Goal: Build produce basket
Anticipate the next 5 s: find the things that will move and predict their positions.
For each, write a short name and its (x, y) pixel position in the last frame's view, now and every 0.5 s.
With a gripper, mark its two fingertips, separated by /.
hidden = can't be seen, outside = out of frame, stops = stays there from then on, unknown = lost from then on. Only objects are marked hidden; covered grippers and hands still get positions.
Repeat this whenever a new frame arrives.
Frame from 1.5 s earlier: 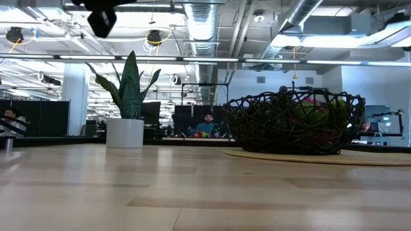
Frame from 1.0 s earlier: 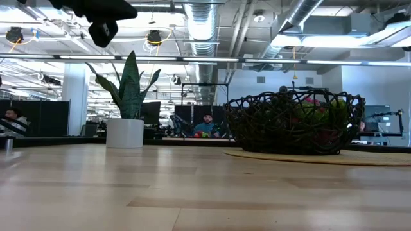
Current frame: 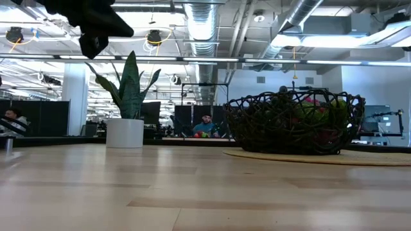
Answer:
robot's left gripper: (132, 33)/(132, 33) (130, 29)/(130, 29) (133, 22)/(133, 22) (136, 21)/(136, 21) (142, 14)/(142, 14) (128, 31)/(128, 31) (126, 41)/(126, 41) (122, 56)/(122, 56) (112, 18)/(112, 18) (105, 21)/(105, 21) (98, 37)/(98, 37)
robot's right gripper: outside outside outside outside (351, 11)/(350, 13) outside outside outside outside stops

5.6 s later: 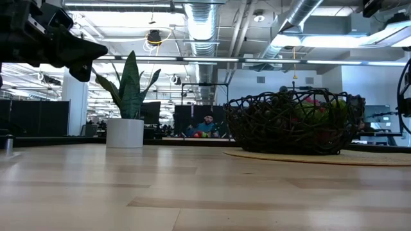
robot's left gripper: (105, 52)/(105, 52) (106, 52)/(106, 52) (108, 55)/(108, 55) (108, 56)/(108, 56) (109, 57)/(109, 57) (102, 47)/(102, 47) (98, 52)/(98, 52) (100, 57)/(100, 57) stops

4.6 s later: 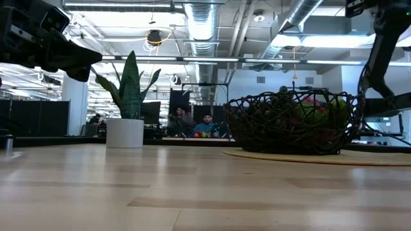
robot's right gripper: outside outside outside outside outside outside outside outside outside outside (344, 12)/(342, 14)

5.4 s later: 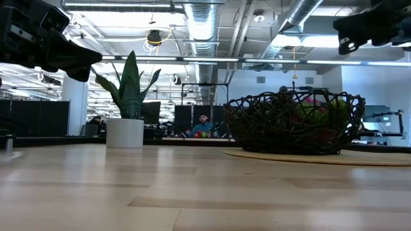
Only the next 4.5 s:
robot's right gripper: (336, 23)/(333, 25) (323, 36)/(321, 37) (337, 29)/(334, 31) (333, 43)/(331, 45) (331, 51)/(329, 52) stops

